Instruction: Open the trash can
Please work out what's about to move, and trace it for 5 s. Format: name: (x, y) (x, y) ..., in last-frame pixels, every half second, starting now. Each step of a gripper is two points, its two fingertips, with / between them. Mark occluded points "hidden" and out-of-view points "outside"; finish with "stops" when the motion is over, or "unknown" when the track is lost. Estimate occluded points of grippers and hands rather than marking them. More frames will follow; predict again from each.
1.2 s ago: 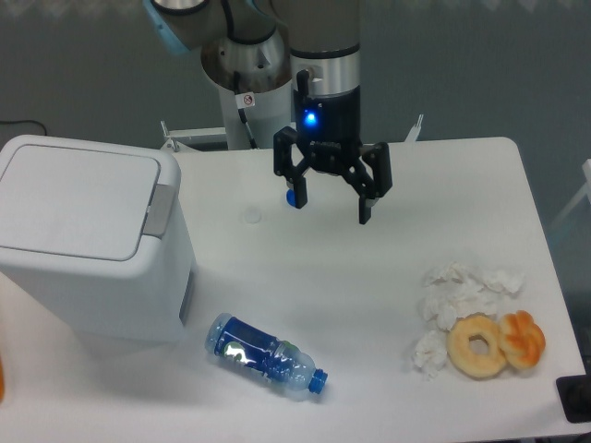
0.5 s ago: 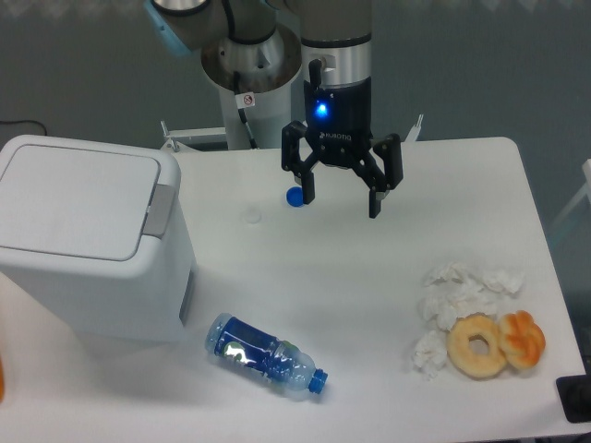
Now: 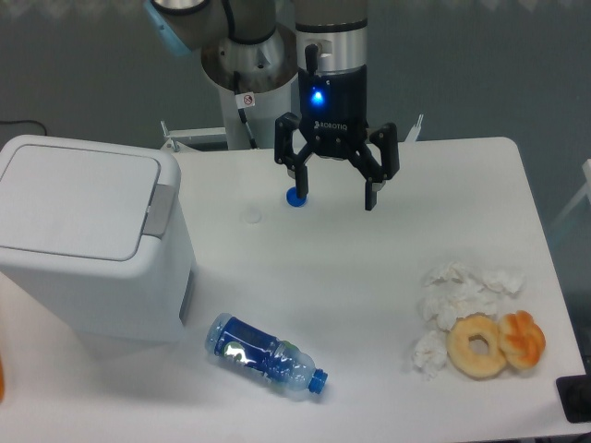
white trash can lid: (76, 201) (76, 201) (76, 201) (76, 201) (76, 201) (76, 201) (76, 201) (76, 201) (76, 201) (31, 169) (10, 155)
gripper: (370, 205)/(307, 195) (360, 204)/(292, 196) (339, 213)/(266, 210) (314, 213)/(240, 209) (289, 222)/(217, 215) (259, 229)/(190, 219) (250, 229)/(182, 217) (242, 230)/(174, 217) (239, 231)/(173, 219) (231, 233)/(165, 220) (231, 234)/(166, 221)

